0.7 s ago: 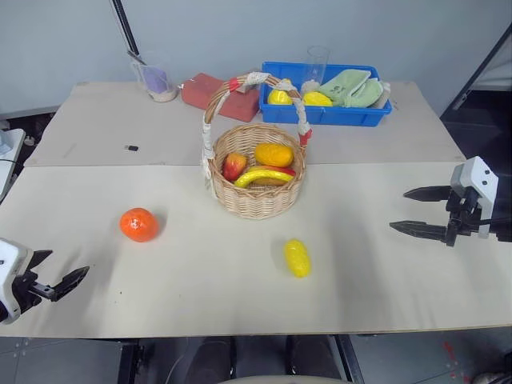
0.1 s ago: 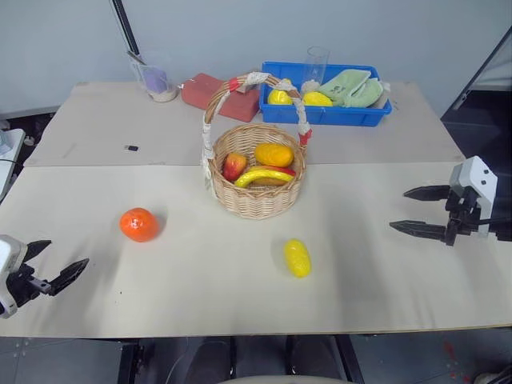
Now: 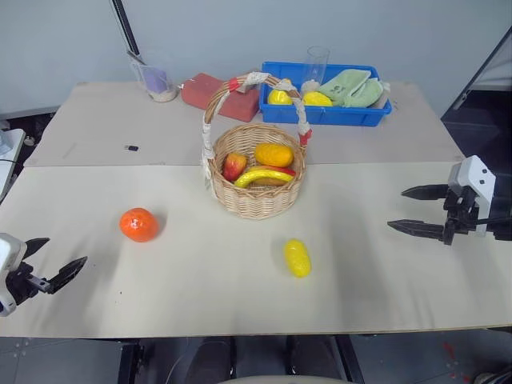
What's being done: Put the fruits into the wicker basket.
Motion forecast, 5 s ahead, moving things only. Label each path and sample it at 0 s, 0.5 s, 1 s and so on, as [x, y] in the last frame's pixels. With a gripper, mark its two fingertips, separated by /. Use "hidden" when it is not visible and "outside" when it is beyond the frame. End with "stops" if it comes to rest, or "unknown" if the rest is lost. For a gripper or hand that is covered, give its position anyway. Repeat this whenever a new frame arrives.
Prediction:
orange: [138, 225] [138, 225] [138, 223] [164, 204] [227, 177] [257, 178] [252, 186] stops
yellow oblong fruit: [297, 258] [297, 258] [297, 258] [297, 258] [297, 258] [297, 258] [297, 257] [298, 256] [276, 201] [244, 167] [226, 170]
yellow banana: [262, 175] [262, 175] [262, 175] [262, 175] [265, 174] [263, 169] [250, 162] stops
left gripper: [50, 238]/[88, 257] [89, 219]/[123, 234] [119, 208]/[148, 221] [155, 191]/[183, 209] [221, 148]/[248, 178] [251, 149]/[270, 186] [234, 201]/[239, 249] [229, 227]/[232, 277] [209, 202]/[223, 249] [196, 177]/[220, 220] [199, 167]/[225, 208]
right gripper: [401, 194]/[387, 223] [363, 182]/[356, 220] [335, 173]/[333, 218] [325, 169]/[325, 217] [330, 165]/[326, 214] [330, 181]/[319, 223] [312, 223]/[299, 255] [298, 248]/[286, 269] [281, 196]/[266, 215] [270, 153]/[250, 178] [289, 140]/[264, 167]

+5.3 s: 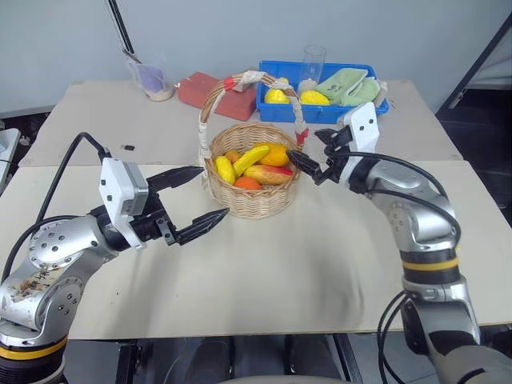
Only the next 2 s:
orange: [252, 186] [252, 186] [266, 176] [292, 167] [318, 158]
yellow oblong fruit: [226, 170] [226, 170] [249, 156] [280, 145] [311, 134]
wicker basket: [257, 160] [257, 160] [277, 151] [309, 146] [340, 140]
yellow banana: [251, 159] [251, 159] [274, 153] [304, 146] [334, 140]
red-yellow apple: [233, 163] [233, 163] [259, 155] [292, 147] [326, 139]
orange-yellow papaya: [274, 154] [274, 154] [296, 153] [327, 150] [357, 146]
red-yellow mango: [271, 175] [271, 175] [288, 170] [316, 165] [343, 160]
left gripper: [204, 169]/[230, 209] [204, 169]/[230, 209] [195, 177]/[221, 214] [183, 188]/[210, 222] [172, 198]/[198, 229]
right gripper: [314, 132]/[286, 152] [302, 131]/[287, 135] [335, 137]/[316, 143] [376, 144]/[349, 156] [418, 151]/[382, 168]

